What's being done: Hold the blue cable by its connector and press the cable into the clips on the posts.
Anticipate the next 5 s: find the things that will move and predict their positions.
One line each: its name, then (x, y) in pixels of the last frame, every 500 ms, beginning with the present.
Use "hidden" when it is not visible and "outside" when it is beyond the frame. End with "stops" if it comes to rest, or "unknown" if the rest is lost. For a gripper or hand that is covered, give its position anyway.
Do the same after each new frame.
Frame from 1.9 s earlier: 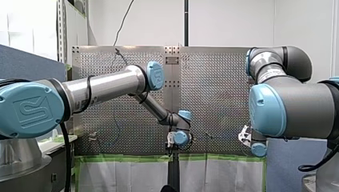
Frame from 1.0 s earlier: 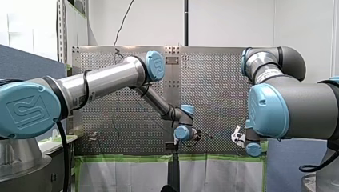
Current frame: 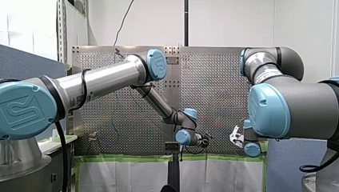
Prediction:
robot's left gripper: (207, 142) (208, 140) (207, 139) (210, 138) (210, 139) (210, 139) (209, 139) (207, 139) (207, 140) (204, 130) (198, 122)

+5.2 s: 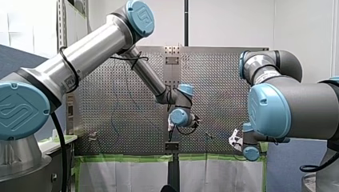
robot's left gripper: (196, 122) (193, 117) (189, 112) (183, 107) (177, 102) (172, 94) (165, 89) (159, 93) stops
robot's right gripper: (243, 142) (242, 142) (241, 143) (241, 144) (238, 140) (239, 135) (235, 123) (229, 113) stops

